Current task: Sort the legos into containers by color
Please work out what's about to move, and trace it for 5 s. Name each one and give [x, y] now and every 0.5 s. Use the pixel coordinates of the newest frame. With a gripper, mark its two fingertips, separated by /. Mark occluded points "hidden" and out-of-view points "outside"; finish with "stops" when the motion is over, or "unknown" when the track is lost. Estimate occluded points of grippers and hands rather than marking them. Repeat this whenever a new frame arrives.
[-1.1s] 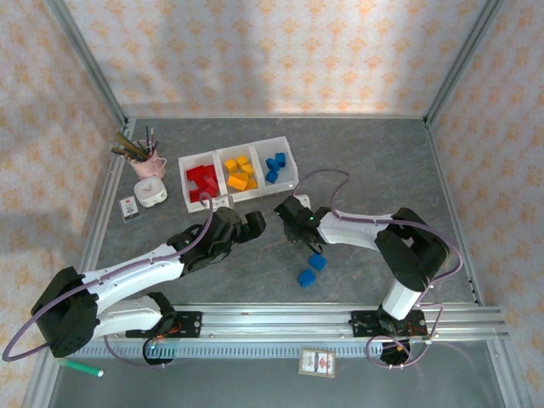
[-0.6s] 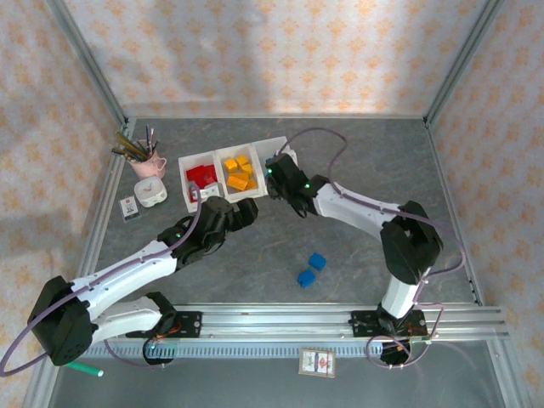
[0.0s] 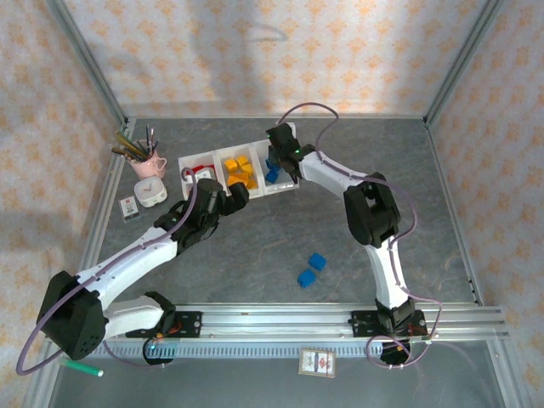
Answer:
blue lego brick: [317, 262] [317, 262] [317, 262] [317, 262] [317, 262] hidden hidden hidden hidden hidden [275, 169]
robot's left gripper: [215, 198]/[240, 184] [219, 194]/[244, 180] [235, 206]/[259, 195] [239, 228]/[264, 219] [239, 232]/[263, 222] [241, 230]/[265, 220] [242, 226]/[266, 216] [226, 204]/[249, 192] [219, 198]/[243, 185] [220, 196]/[244, 184] [226, 204]/[249, 193]
robot's right gripper: [268, 161]/[280, 160] [272, 167]/[288, 166] [292, 204]/[313, 203] [296, 254]/[320, 253] [302, 267]/[327, 271] [306, 269]/[322, 273] [302, 258]/[314, 259] [275, 189]/[287, 190] [263, 161]/[278, 160] [266, 168]/[286, 166] [279, 209]/[302, 206]

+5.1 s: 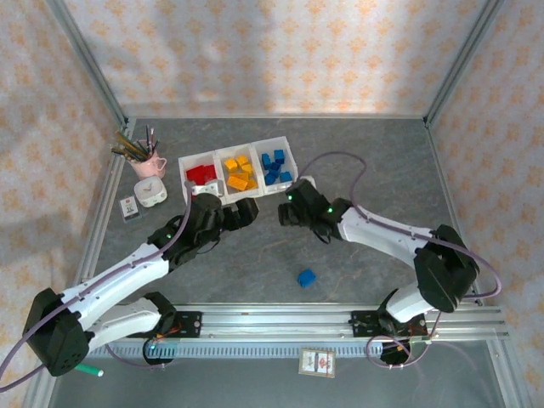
blue lego brick: [307, 278] [307, 278] [307, 278] hidden hidden hidden hidden [275, 158] stops
robot's left gripper: [228, 209]/[252, 198] [229, 234]/[252, 223] [229, 237]/[251, 225] [227, 237]/[249, 224] [224, 231]/[248, 219] [209, 205]/[234, 192] [209, 196]/[235, 184] [204, 192]/[229, 179] [144, 185]/[169, 164] [138, 212]/[164, 196] [148, 193]/[176, 183]
robot's right gripper: [280, 222]/[303, 218] [288, 268]/[311, 263] [288, 291]/[310, 285] [297, 291]/[309, 287] [285, 263]/[297, 261] [269, 183]/[281, 183] [260, 158]/[271, 159] [258, 157]/[279, 156] [332, 156]/[361, 165] [365, 191]/[393, 200] [358, 193]/[386, 196]

